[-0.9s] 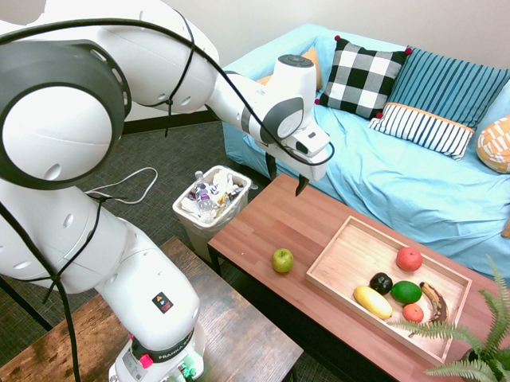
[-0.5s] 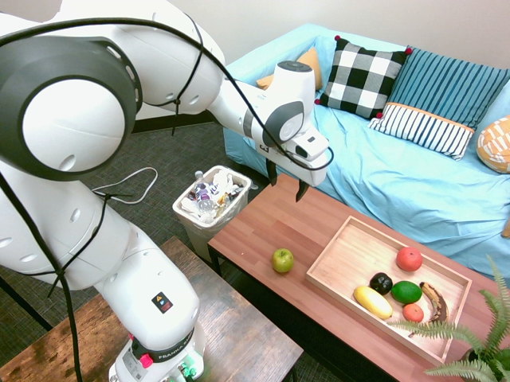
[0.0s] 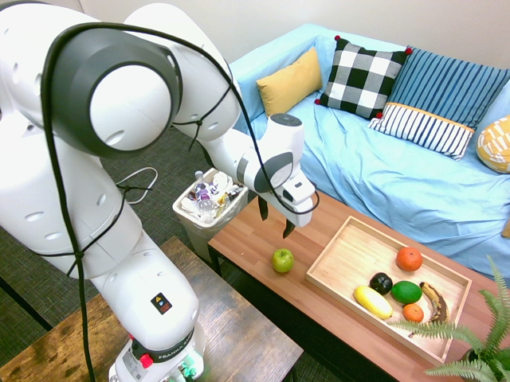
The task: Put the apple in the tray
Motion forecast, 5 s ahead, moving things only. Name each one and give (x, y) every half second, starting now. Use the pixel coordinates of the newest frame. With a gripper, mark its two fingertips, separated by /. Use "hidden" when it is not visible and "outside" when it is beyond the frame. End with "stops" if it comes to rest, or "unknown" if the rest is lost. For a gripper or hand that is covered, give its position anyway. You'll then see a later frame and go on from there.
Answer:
green apple: (282, 260) (282, 260) (282, 260) (282, 260) (281, 261) (299, 245) (334, 238) (347, 240) (350, 246) (353, 251) (353, 251)
gripper: (285, 234)/(267, 217) (286, 255)/(271, 238) (287, 261)/(274, 244) (291, 266)/(278, 249) (288, 268)/(276, 253) (302, 255)/(291, 240) (339, 242)/(328, 227) (361, 255)/(350, 239) (356, 259)/(346, 243) stops

